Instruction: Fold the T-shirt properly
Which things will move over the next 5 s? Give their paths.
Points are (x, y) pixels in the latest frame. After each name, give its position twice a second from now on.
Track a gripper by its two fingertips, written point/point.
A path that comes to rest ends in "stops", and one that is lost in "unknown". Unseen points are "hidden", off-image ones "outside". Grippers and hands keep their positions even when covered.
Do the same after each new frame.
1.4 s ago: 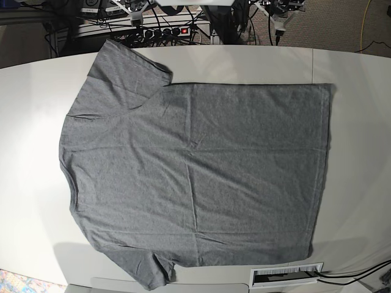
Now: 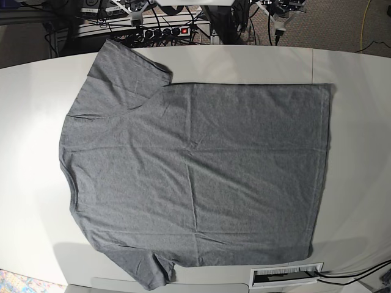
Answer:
robot's left gripper: (270, 16)/(270, 16) (270, 18)/(269, 18) outside outside outside outside outside (280, 15)/(280, 15) (279, 26)/(278, 26) (279, 40)/(279, 39) (280, 62)/(280, 61)
robot's right gripper: outside outside outside outside (82, 8)/(82, 9) (70, 26)/(70, 26) (75, 37)/(75, 37) (76, 50)/(75, 51) (72, 56)/(72, 56) (70, 61)/(70, 62) (67, 67)/(67, 67)

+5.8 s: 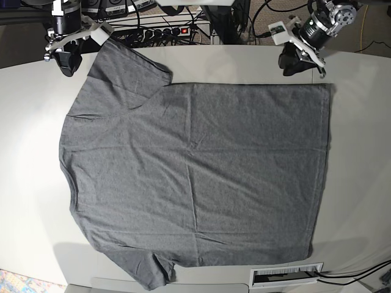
grey T-shirt: (190, 166) (190, 166) (190, 166) (190, 166) (189, 165) (189, 164) (189, 164) (189, 163) (188, 156) (190, 139) (195, 128)
robot's left gripper: (283, 77)/(280, 69) (306, 91)/(303, 84) (311, 103)/(308, 95) (305, 91)/(305, 90) (296, 78)/(296, 77) (298, 76)/(298, 75) (298, 76)/(297, 75) (298, 75)/(297, 75) (298, 64)/(298, 64) (313, 26)/(313, 25) (318, 62)/(318, 62)
robot's right gripper: (65, 68)/(61, 73) (65, 68)/(61, 73) (63, 71)/(58, 76) (57, 75)/(53, 79) (78, 61)/(71, 70) (102, 45)/(95, 58) (100, 44)/(92, 58) (97, 50)/(96, 52) (94, 33)/(93, 34) (91, 25)/(91, 26) (69, 47)/(68, 48)

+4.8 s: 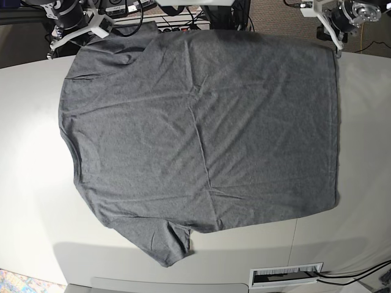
grey T-shirt: (195, 128) (195, 129) (195, 129) (195, 129) (195, 129) (195, 129) (195, 129) (195, 128) (195, 126) (196, 133) (198, 148)
robot's left gripper: (316, 40)/(316, 40) (316, 57)/(316, 56) (321, 39)/(318, 31) (317, 45)/(312, 37) (315, 40)/(310, 32) (324, 51)/(318, 44) (318, 49)/(312, 42) (311, 34)/(310, 33) (317, 37)/(316, 36) (330, 62)/(329, 61) (336, 91)/(335, 90)
robot's right gripper: (75, 41)/(74, 42) (70, 50)/(69, 51) (72, 52)/(71, 53) (73, 54)/(72, 55) (73, 54)/(72, 55) (73, 54)/(72, 55) (73, 54)/(72, 55) (73, 54)/(72, 55) (71, 58)/(70, 59) (64, 71)/(63, 72) (58, 100)/(56, 101)

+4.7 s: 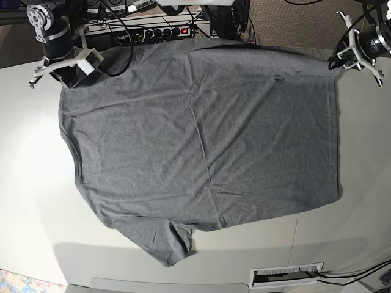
grey T-shirt: (196, 136) (200, 156) (201, 166) (202, 167) (202, 168) (202, 169) (202, 169) (202, 169) (202, 169) stops
robot's left gripper: (330, 68)/(329, 67) (342, 105)/(341, 104) (353, 122)/(353, 121) (340, 127)/(339, 126) (339, 138)/(338, 137) (342, 138)/(341, 137) (338, 132)/(333, 126) (317, 126)/(317, 125) (306, 116)/(306, 115) (311, 106)/(311, 105) (319, 107)/(319, 106)
robot's right gripper: (62, 82)/(61, 83) (55, 114)/(54, 115) (50, 144)/(49, 144) (47, 156)/(45, 157) (48, 172)/(46, 172) (60, 170)/(58, 171) (57, 174)/(48, 177) (82, 148)/(79, 150) (107, 129)/(106, 129) (88, 127)/(88, 127) (71, 139)/(71, 139)

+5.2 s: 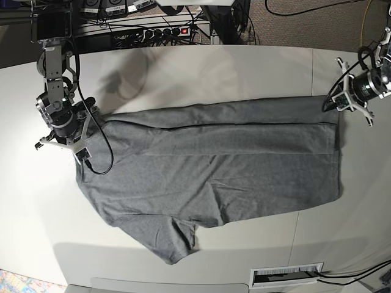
grey T-shirt: (203, 165) (207, 164) (207, 164) (207, 160) (207, 142) (202, 125) stops
robot's left gripper: (328, 107)/(328, 106) (317, 119)/(317, 118) (312, 110)/(312, 109) (308, 98)/(308, 97) (318, 73)/(317, 72) (315, 61)/(315, 60) (318, 79)/(317, 78) (351, 156)/(350, 155) (364, 180)/(356, 177) (344, 171)/(336, 169) (337, 168)/(333, 167)
robot's right gripper: (71, 139)/(71, 139) (83, 139)/(83, 139) (92, 132)/(92, 132) (91, 121)/(91, 121) (90, 99)/(90, 99) (63, 84)/(63, 84) (64, 97)/(64, 97) (67, 134)/(66, 134) (71, 139)/(62, 141) (69, 149)/(59, 151) (62, 154)/(52, 156)

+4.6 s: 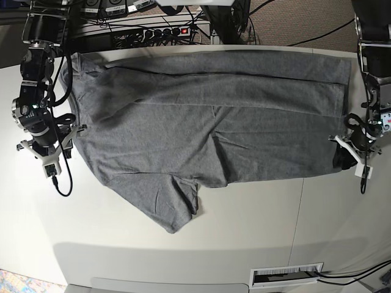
grey T-shirt: (202, 125) (202, 125) (202, 125) (202, 125) (202, 125) (202, 125) (202, 125) (203, 125) (206, 126) (205, 118) (198, 102)
robot's left gripper: (343, 170)/(335, 169) (335, 168)/(329, 166) (347, 180)/(337, 177) (345, 171)/(335, 169) (329, 168)/(327, 167) (329, 168)/(327, 167) (328, 168)/(327, 167) (330, 169)/(329, 169) (352, 176)/(351, 176) (352, 160)/(351, 159) (347, 139)/(346, 138)
robot's right gripper: (67, 149)/(57, 152) (62, 155)/(53, 157) (63, 155)/(53, 158) (62, 154)/(53, 157) (64, 165)/(54, 168) (91, 191)/(79, 195) (100, 172)/(89, 176) (101, 169)/(100, 169) (92, 174)/(91, 175) (90, 144)/(89, 144) (68, 116)/(67, 116)

